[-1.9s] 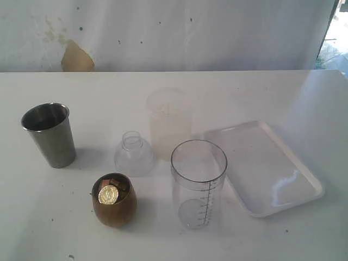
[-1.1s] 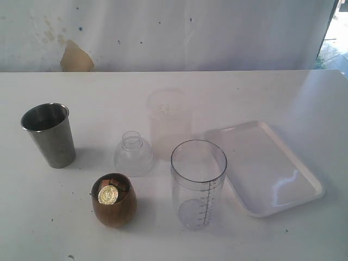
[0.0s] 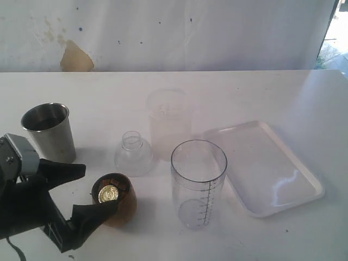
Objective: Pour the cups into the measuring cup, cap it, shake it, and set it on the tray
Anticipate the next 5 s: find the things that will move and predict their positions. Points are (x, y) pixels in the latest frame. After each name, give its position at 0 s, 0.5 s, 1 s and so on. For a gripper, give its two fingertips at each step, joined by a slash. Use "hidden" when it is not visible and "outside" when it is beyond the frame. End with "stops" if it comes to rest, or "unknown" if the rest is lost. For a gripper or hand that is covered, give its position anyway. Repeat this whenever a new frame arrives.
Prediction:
wooden cup: (114, 200) (114, 200) (114, 198) (112, 194) (110, 189) (110, 185) (109, 180) (109, 176) (109, 175) (107, 173) (104, 169)
gold coin: (108, 195) (108, 195) (108, 194) (107, 189) (106, 184) (106, 180) (105, 175) (105, 171) (105, 170) (104, 167) (102, 164)
brown pieces: (113, 188) (113, 188) (113, 187) (111, 182) (110, 178) (109, 173) (109, 169) (108, 165) (108, 164) (106, 161) (104, 158)
robot's left gripper: (86, 169)/(116, 203) (99, 172)/(128, 205) (106, 175)/(130, 213) (110, 172)/(134, 209) (108, 165)/(133, 201) (105, 156)/(132, 191) (106, 154)/(133, 188) (108, 158)/(134, 192) (109, 157)/(134, 191) (107, 157)/(133, 190) (98, 154)/(127, 182)

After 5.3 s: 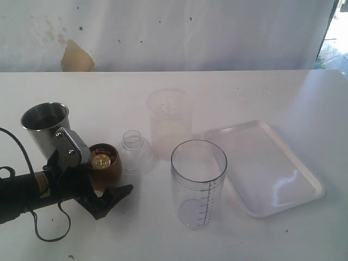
wooden cup: (103, 167) (102, 167) (100, 163) (102, 137) (130, 93) (175, 100) (186, 99) (192, 102) (190, 107) (192, 109) (195, 110)
gold coin: (101, 162) (99, 161) (96, 157) (96, 131) (124, 85) (173, 95) (185, 98) (192, 106) (191, 116) (191, 137) (191, 184)
brown pieces: (103, 157) (101, 156) (99, 153) (99, 128) (127, 83) (175, 89) (188, 92) (195, 99) (194, 109) (196, 115) (200, 122)
robot's left gripper: (106, 156)/(131, 189) (99, 153)/(128, 181) (102, 158)/(123, 179) (96, 134)/(120, 151) (142, 86)/(168, 107) (176, 95)/(201, 124) (183, 86)/(203, 121) (195, 83)/(205, 126) (200, 87)/(198, 132) (205, 87)/(198, 132) (213, 88)/(200, 133)

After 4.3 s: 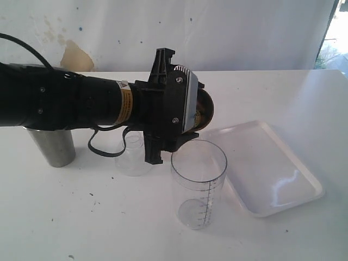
wooden cup: (191, 108) (194, 110) (196, 111) (196, 111) (197, 111) (197, 111) (206, 102) (213, 112) (209, 112) stops
gold coin: (191, 119) (191, 166) (191, 213) stops
brown pieces: (195, 113) (198, 120) (202, 127) (200, 154) (199, 181) (197, 208) (197, 208) (197, 208) (197, 209) (197, 209) (195, 205)
robot's left gripper: (202, 87)/(197, 132) (211, 88)/(202, 134) (214, 89)/(199, 132) (218, 92)/(196, 129) (219, 91)/(195, 125) (223, 89)/(197, 122) (227, 75)/(208, 116) (240, 91)/(211, 120) (237, 95)/(205, 117) (238, 98)/(205, 115) (239, 98)/(206, 114)

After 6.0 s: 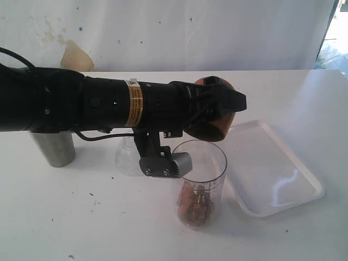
wooden cup: (211, 109) (220, 101) (214, 83) (142, 39) (14, 11) hidden hidden (8, 141) stops
robot's left gripper: (244, 102)/(210, 112) (242, 74)/(225, 119) (228, 60)/(235, 111) (151, 17)/(189, 33) outside/(1, 23) outside outside/(17, 140) (1, 134)/(31, 139) outside/(33, 133) outside/(24, 113) outside/(4, 99)

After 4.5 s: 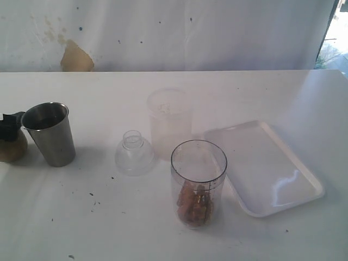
robot's left gripper: outside/(24, 113) outside/(4, 99) outside outside/(36, 122) (21, 146)/(59, 159) (34, 139)/(68, 153) (40, 121)/(72, 136) (43, 126)/(74, 140) (51, 123)/(80, 141) (48, 122)/(78, 138) (48, 115)/(78, 129)

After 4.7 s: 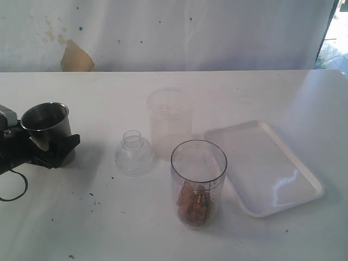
steel cup: (50, 134) (51, 134) (51, 133) (54, 135) (53, 119) (72, 96) (115, 83) (159, 69) (170, 85) (179, 86) (187, 91)
robot's left gripper: (48, 122)/(78, 138) (50, 117)/(79, 131) (52, 119)/(80, 134) (59, 123)/(79, 135) (64, 121)/(82, 136) (74, 58)/(94, 78) (122, 70)/(144, 93) (166, 50)/(190, 76) (178, 69)/(197, 100) (192, 77)/(208, 116) (193, 73)/(204, 117)

